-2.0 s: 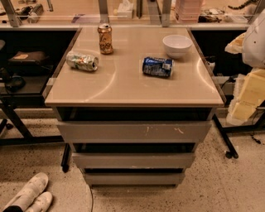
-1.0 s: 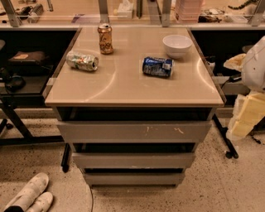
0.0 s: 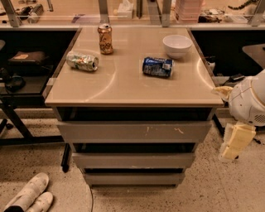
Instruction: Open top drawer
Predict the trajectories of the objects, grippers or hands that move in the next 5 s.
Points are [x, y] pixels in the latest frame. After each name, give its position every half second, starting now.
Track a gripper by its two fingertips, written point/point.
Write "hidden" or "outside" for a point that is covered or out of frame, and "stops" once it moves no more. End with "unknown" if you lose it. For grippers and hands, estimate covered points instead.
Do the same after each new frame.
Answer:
robot gripper with yellow fingers: [212, 91]/[222, 160] [202, 111]/[208, 171] [193, 130]/[195, 183] [191, 128]/[192, 182] [186, 126]/[188, 183] [182, 121]/[184, 177] [181, 120]/[183, 174] [180, 116]/[181, 169] [175, 112]/[177, 162] [173, 110]/[174, 158] [173, 111]/[174, 155]

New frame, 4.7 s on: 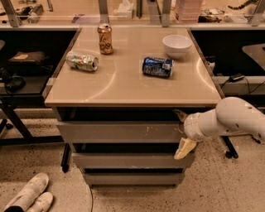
grey top drawer: [134, 126] [134, 126] [134, 127] [134, 129] [134, 131] [134, 132] [134, 133] [134, 135] [134, 137] stops
robot gripper with yellow fingers: [174, 110]/[175, 158] [173, 112]/[173, 154] [173, 115]/[172, 150] [173, 120]/[172, 146] [173, 125]/[171, 142] [174, 127]/[173, 145] [175, 130]/[175, 147] [176, 134]/[177, 150] [176, 137]/[177, 152] stops

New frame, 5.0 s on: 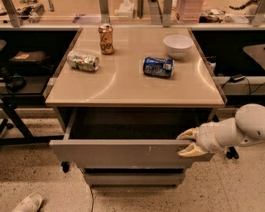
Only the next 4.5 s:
grey top drawer: [134, 137] [133, 142] [133, 147] [133, 151] [133, 150] [133, 150] [133, 154] [133, 160] [132, 163] [132, 163]
robot gripper with yellow fingers: [177, 139]/[178, 154] [180, 147]/[181, 163] [182, 156]/[185, 172] [185, 156]/[191, 185] [185, 140]/[202, 203] [186, 150]/[201, 207] [189, 165]/[200, 204] [193, 181]/[198, 201] [194, 184]/[204, 206] [194, 184]/[210, 210]

